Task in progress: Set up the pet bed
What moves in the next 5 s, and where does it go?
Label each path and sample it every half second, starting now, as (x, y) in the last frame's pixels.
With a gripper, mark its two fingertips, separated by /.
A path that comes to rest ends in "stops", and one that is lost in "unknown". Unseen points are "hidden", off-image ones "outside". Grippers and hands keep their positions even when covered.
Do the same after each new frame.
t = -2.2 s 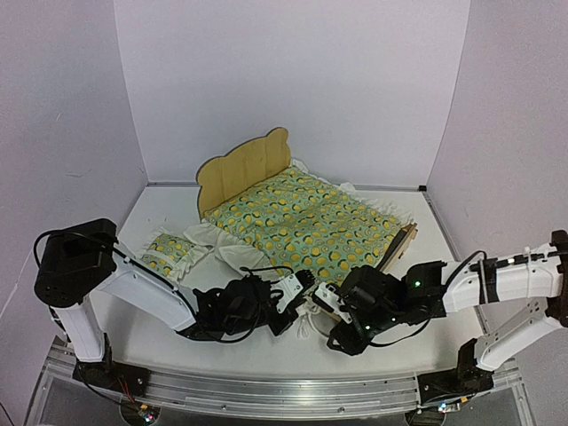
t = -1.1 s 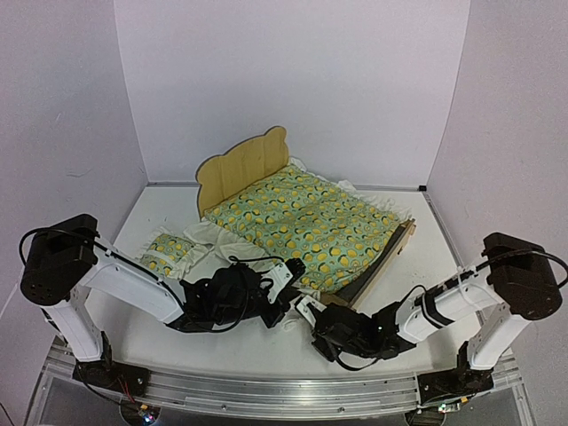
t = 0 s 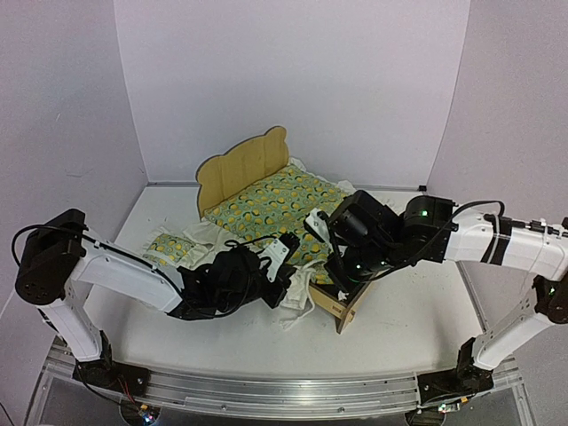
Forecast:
robot's left gripper: (293, 269)/(293, 269) (288, 255)/(288, 255) stops
robot's right gripper: (330, 269)/(330, 269) (325, 269)/(325, 269) (317, 268)/(317, 268) (325, 271)/(325, 271) (322, 275)/(323, 275) (317, 266)/(317, 266) (314, 279)/(315, 279) (310, 281)/(314, 280) (315, 285)/(334, 279) (321, 297)/(335, 289) (313, 303)/(325, 298)

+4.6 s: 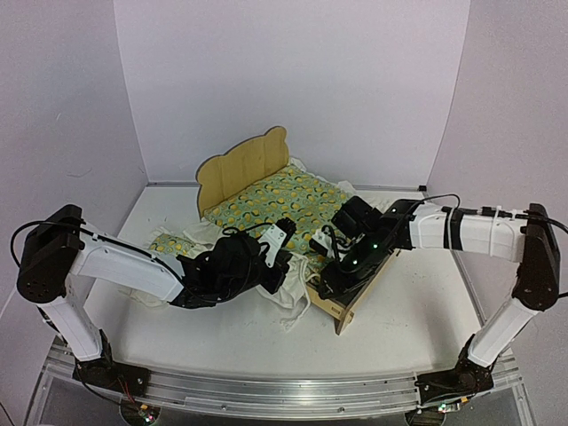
robot's left gripper: (289, 255)/(289, 255) (289, 255)/(289, 255) (275, 258)/(286, 267) (252, 292)/(265, 310) (310, 311)/(315, 320) (304, 305)/(312, 317) (308, 305)/(308, 305) (303, 328)/(303, 328) (293, 340)/(293, 340) (290, 329)/(290, 329) (286, 327)/(286, 327)
robot's right gripper: (321, 297)/(334, 290) (312, 305)/(324, 299) (309, 306)/(317, 303) (306, 300)/(312, 297) (303, 294)/(309, 292) (302, 292)/(308, 290) (301, 292)/(307, 290) (306, 299)/(312, 297) (316, 294)/(337, 286) (312, 341)/(325, 322) (299, 316)/(322, 299)

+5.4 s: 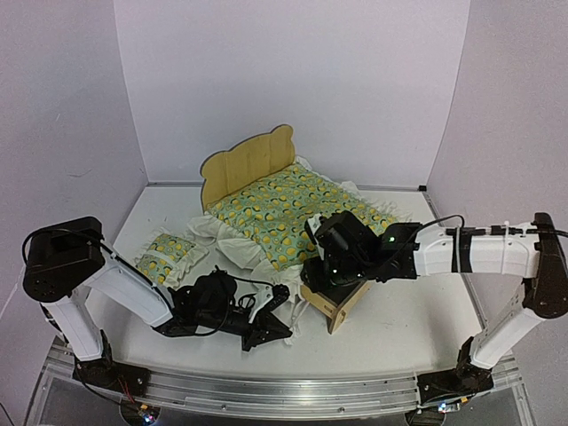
robot's left gripper: (291, 333)/(291, 334) (291, 335)/(291, 336) (291, 338)/(291, 339) (291, 340)/(291, 340) (283, 331)/(283, 331) (277, 323)/(277, 323) (275, 319)/(276, 319) (277, 323)/(277, 323) (287, 343)/(289, 353) (311, 313)/(315, 318) (308, 302)/(312, 306)
robot's right gripper: (302, 277)/(318, 273) (306, 282)/(322, 275) (330, 293)/(330, 293) (319, 291)/(326, 286) (318, 316)/(339, 298) (282, 342)/(299, 328) (290, 334)/(307, 324) (305, 330)/(305, 330) (335, 328)/(335, 328) (339, 323)/(339, 323) (335, 321)/(335, 321)

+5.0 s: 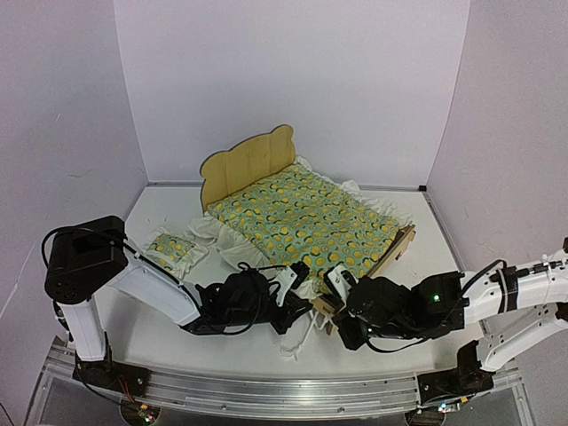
robot's left gripper: (308, 303)/(311, 306) (312, 309)/(312, 309) (313, 312)/(313, 312) (282, 317)/(286, 326) (293, 303)/(294, 304) (297, 301)/(298, 304) (303, 299)/(305, 303) (301, 315)/(301, 315) (301, 300)/(301, 301) (309, 302)/(309, 303) (313, 297)/(315, 306)
robot's right gripper: (335, 320)/(335, 320) (322, 304)/(322, 304) (307, 298)/(307, 298) (303, 298)/(303, 298) (303, 298)/(303, 298) (304, 297)/(304, 297) (306, 298)/(306, 298) (311, 299)/(311, 299) stops

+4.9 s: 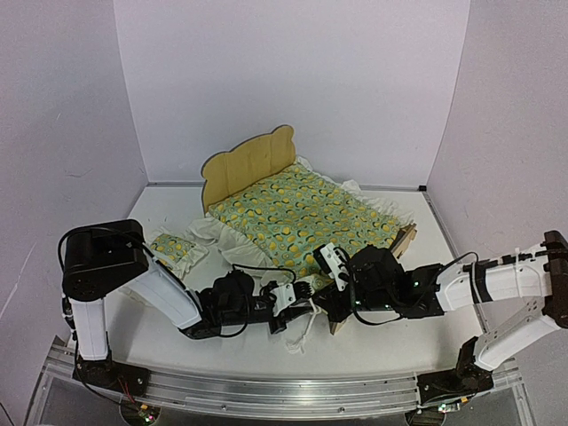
robot's left gripper: (312, 300)/(314, 308) (316, 296)/(317, 300) (311, 298)/(311, 298) (304, 305)/(304, 306) (295, 307)/(295, 307) (296, 309)/(296, 309) (299, 313)/(299, 313) (291, 278)/(292, 279) (281, 259)/(281, 260) (267, 200)/(268, 200) (282, 299)/(296, 324)
robot's right gripper: (312, 298)/(312, 298) (313, 297)/(313, 297) (318, 312)/(318, 312) (312, 327)/(327, 319) (300, 333)/(321, 326) (300, 323)/(311, 320) (331, 336)/(331, 336) (344, 335)/(344, 335) (338, 339)/(338, 339) (339, 339)/(339, 339) (340, 329)/(358, 321)

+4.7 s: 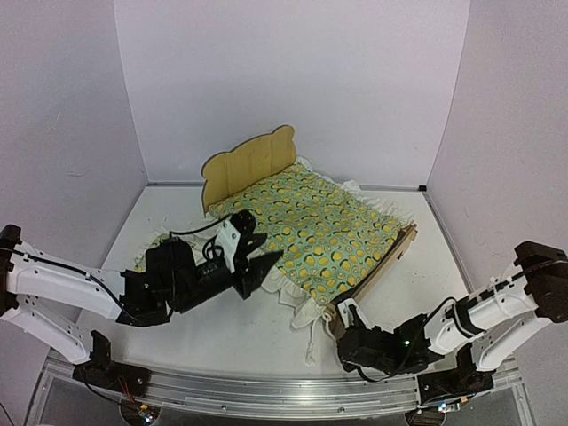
wooden pet bed frame: (303, 224) (303, 224) (303, 224) (303, 224) (303, 224) (304, 228) (304, 229) (319, 233) (337, 240) (350, 247) (350, 247)
large lemon-print ruffled mattress: (303, 234) (303, 234) (303, 234) (303, 234) (303, 234) (304, 240) (304, 242) (318, 248) (335, 258) (345, 265) (345, 265)
small lemon-print ruffled pillow: (165, 261) (165, 261) (165, 261) (165, 261) (165, 261) (165, 261) (164, 263) (162, 265) (162, 265) (162, 254) (175, 210)
robot's left gripper: (267, 236)/(282, 252) (298, 308)/(312, 332) (315, 316)/(323, 334) (306, 297)/(319, 323) (318, 308)/(320, 313) (329, 328)/(329, 329) (273, 259)/(288, 289) (175, 222)/(199, 220) (142, 257)/(168, 245) (158, 259)/(171, 256) (148, 172)/(149, 172)
robot's right gripper: (338, 343)/(345, 339) (349, 296)/(370, 292) (367, 280)/(387, 280) (368, 283)/(387, 282) (373, 273)/(392, 272) (380, 254)/(397, 256) (392, 253)/(416, 263) (392, 257)/(406, 267) (438, 278)/(453, 295) (436, 226)/(466, 242) (315, 213)/(335, 213)

